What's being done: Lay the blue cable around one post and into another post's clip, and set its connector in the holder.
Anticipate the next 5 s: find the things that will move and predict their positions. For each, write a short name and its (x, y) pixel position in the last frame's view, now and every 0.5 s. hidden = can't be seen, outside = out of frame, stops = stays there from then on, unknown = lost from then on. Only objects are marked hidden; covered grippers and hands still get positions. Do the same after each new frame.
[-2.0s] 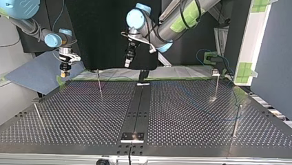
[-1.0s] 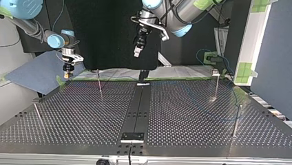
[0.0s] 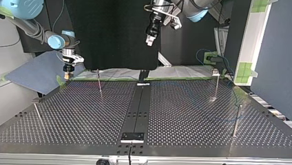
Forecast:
blue cable: (183, 86) (181, 87) (179, 88) (176, 89) (172, 90) (169, 91) (164, 88) (150, 75) (136, 62) (127, 55) (126, 55)
robot's left gripper: (148, 43) (154, 37) (155, 36) (155, 35) (155, 35) (155, 35) (156, 34) (157, 35) stops
robot's right gripper: (69, 76) (66, 77) (60, 82) (58, 85) (54, 87) (47, 88) (42, 89) (36, 90) (34, 89) (32, 91) (34, 92)

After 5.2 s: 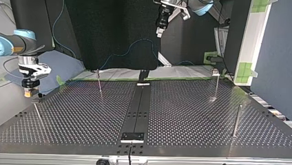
robot's right gripper: (32, 92) (32, 93) (35, 94) (37, 95) (36, 96) stops

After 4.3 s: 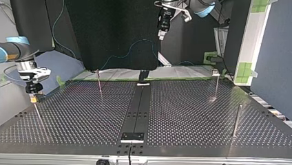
robot's left gripper: (160, 37) (160, 37) (161, 37) (161, 37) (160, 37) (160, 37) (160, 37) (152, 42) (148, 45) (145, 44) (145, 43)

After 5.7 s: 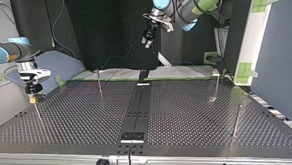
robot's left gripper: (145, 45) (132, 40) (122, 29) (121, 34) (120, 36) (120, 40) (119, 41) (119, 39) (114, 43) (110, 55) (104, 63)

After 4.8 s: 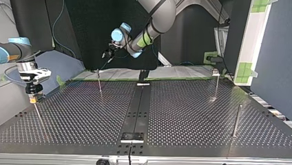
blue cable: (126, 56) (126, 56) (126, 56) (126, 56) (126, 56) (126, 56) (126, 56) (127, 58) (127, 61) (128, 65) (128, 69)
robot's left gripper: (106, 59) (103, 68) (101, 74) (104, 71) (108, 68) (109, 68) (110, 69) (116, 71) (118, 74) (121, 79) (124, 83)

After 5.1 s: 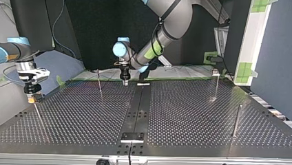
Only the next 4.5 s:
blue cable: (129, 69) (130, 74) (130, 78) (130, 80) (130, 82) (131, 90) (132, 93) (134, 89) (136, 83) (139, 84)
robot's left gripper: (125, 84) (133, 89) (141, 86) (146, 88) (143, 93) (149, 101) (160, 110) (163, 108) (172, 103) (189, 101)

